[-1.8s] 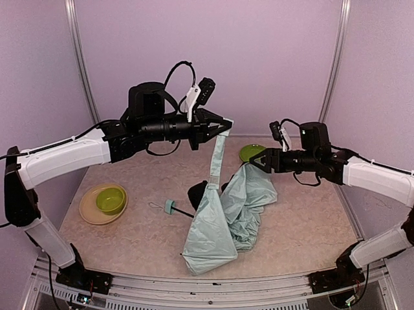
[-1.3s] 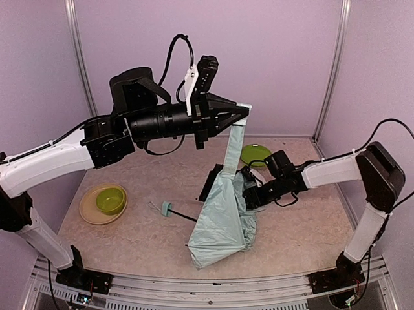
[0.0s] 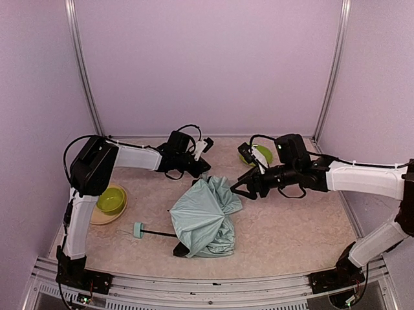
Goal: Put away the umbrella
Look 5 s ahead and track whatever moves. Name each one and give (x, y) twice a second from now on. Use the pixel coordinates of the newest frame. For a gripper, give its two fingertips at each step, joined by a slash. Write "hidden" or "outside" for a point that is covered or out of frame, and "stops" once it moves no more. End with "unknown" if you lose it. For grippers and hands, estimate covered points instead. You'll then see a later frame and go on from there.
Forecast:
mint green folding umbrella: (202, 218) (203, 218) (204, 217) (204, 217) (203, 216) (207, 209) (209, 202) (208, 206) (209, 215) stops
robot's left gripper: (209, 168)/(209, 168) (211, 167)/(211, 167) (203, 145)/(214, 153) (193, 122)/(206, 134) (201, 205)/(205, 211) (201, 201)/(201, 201) (203, 189)/(203, 189) (208, 191)/(208, 191) (215, 176)/(215, 177) (214, 186)/(214, 186) (213, 192)/(213, 192)
robot's right gripper: (231, 190)/(239, 181) (208, 219)/(213, 199) (220, 216)/(221, 215) (220, 216)/(221, 215) (218, 214)/(219, 213) (223, 199)/(231, 193) (239, 210)/(246, 201) (233, 186)/(239, 177) (217, 201)/(225, 197) (227, 200)/(235, 198) (212, 216)/(222, 195)

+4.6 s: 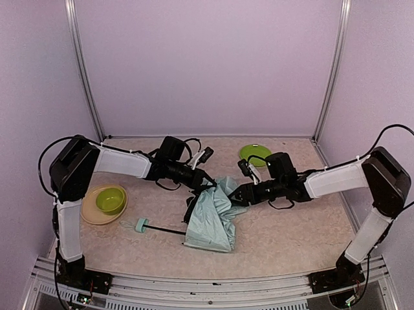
mint green folding umbrella: (209, 218) (208, 217) (207, 216) (207, 216) (210, 219) (211, 223) (214, 227) (219, 229) (224, 229) (224, 232) (221, 234)
robot's left gripper: (215, 185)/(215, 186) (213, 192)/(213, 192) (213, 192)/(213, 192) (196, 172)/(202, 172) (181, 165)/(186, 182) (208, 235)/(199, 266) (215, 244)/(207, 269) (221, 246)/(217, 262) (228, 249)/(229, 257) (225, 254)/(227, 257) (223, 254)/(224, 256)
robot's right gripper: (228, 199)/(236, 197) (210, 220)/(220, 197) (209, 243)/(211, 217) (207, 239)/(208, 231) (212, 242)/(212, 240) (212, 241)/(212, 241) (218, 247)/(218, 248) (228, 232)/(230, 232) (253, 189)/(260, 184) (264, 219)/(268, 199) (246, 266)/(239, 237)

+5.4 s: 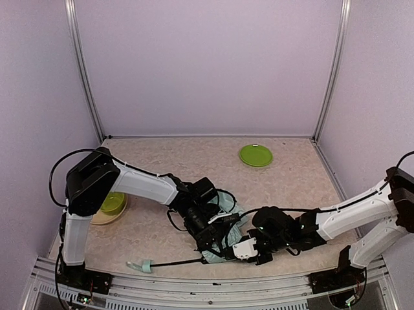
mint green folding umbrella: (219, 234) (210, 231) (203, 227) (200, 227) (200, 228) (203, 232) (204, 236) (200, 237) (198, 235) (207, 230) (220, 225)
robot's left gripper: (220, 254)/(222, 256) (203, 207)/(206, 220) (193, 212)/(193, 246) (203, 238)/(199, 265) (201, 245)/(200, 255) (206, 251)/(206, 258) (207, 256)/(207, 260) (207, 257)/(206, 261) (198, 231)/(201, 248) (171, 180)/(184, 196) (127, 136)/(149, 151)
robot's right gripper: (238, 258)/(236, 248) (232, 257)/(230, 251) (220, 249)/(220, 246) (216, 251)/(215, 249) (217, 249)/(218, 248) (240, 214)/(244, 206) (227, 261)/(222, 232) (221, 265)/(216, 244) (218, 255)/(217, 249) (224, 226)/(224, 219) (234, 193)/(234, 186)

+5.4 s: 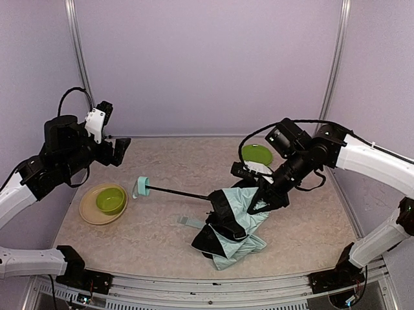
mint green folding umbrella: (229, 222) (215, 232) (207, 236) (207, 237) (208, 237) (208, 238) (209, 241) (212, 237) (211, 236) (208, 236) (208, 235)
robot's left gripper: (103, 128)/(130, 140) (160, 152)/(174, 168) (219, 229)/(225, 247) (214, 218)/(218, 227) (217, 226)/(221, 239) (215, 233)/(215, 234) (223, 215)/(223, 215) (207, 192)/(207, 192) (190, 202)/(190, 202) (179, 208)/(179, 208) (216, 170)/(216, 170)
robot's right gripper: (249, 211)/(249, 206) (238, 214)/(240, 212) (228, 221)/(230, 220) (228, 222)/(230, 221) (229, 223)/(231, 222) (229, 223)/(232, 222) (229, 222)/(234, 218) (238, 203)/(239, 201) (230, 184)/(230, 184) (233, 210)/(238, 204) (227, 231)/(233, 225)

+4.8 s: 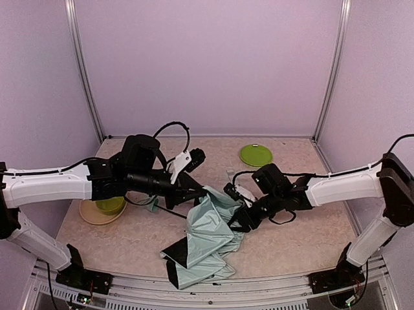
mint green folding umbrella: (207, 236) (209, 234) (210, 233) (211, 231) (208, 225) (208, 216) (213, 209) (215, 207) (214, 208) (214, 209) (218, 206)
robot's left gripper: (205, 192)/(205, 192) (206, 185)/(206, 185) (209, 187)/(209, 187) (207, 191)/(208, 192) (201, 184)/(209, 192) (174, 137)/(186, 160) (198, 188)/(199, 223) (199, 218)/(200, 227) (213, 207)/(213, 207) (220, 188)/(221, 189) (225, 189)/(225, 189)
robot's right gripper: (228, 227)/(234, 220) (231, 227)/(235, 221) (232, 224)/(238, 207) (217, 282)/(211, 261) (207, 259)/(207, 258) (217, 204)/(217, 204) (226, 185)/(226, 185) (227, 184)/(227, 184) (225, 208)/(230, 206) (226, 212)/(230, 210) (248, 191)/(255, 190)

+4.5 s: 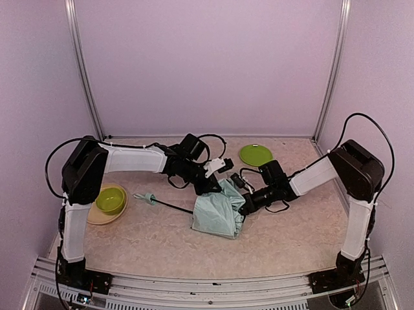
mint green folding umbrella: (214, 209) (218, 205) (217, 205) (215, 206) (214, 206) (213, 210) (218, 221) (225, 233) (228, 237) (224, 236) (222, 236)
robot's left gripper: (221, 190)/(221, 190) (224, 190)/(224, 190) (223, 192)/(223, 192) (221, 181)/(221, 181) (224, 188)/(224, 188) (191, 155)/(203, 168) (213, 178)/(215, 210) (224, 239)/(218, 267) (228, 246)/(228, 261) (226, 247)/(228, 255) (225, 251)/(227, 256)
robot's right gripper: (228, 211)/(232, 210) (250, 188)/(257, 187) (221, 228)/(228, 202) (221, 235)/(223, 212) (218, 230)/(220, 213) (215, 224)/(217, 217) (223, 239)/(223, 237) (229, 248)/(229, 248) (238, 232)/(241, 231) (259, 204)/(265, 195) (246, 264)/(239, 241)

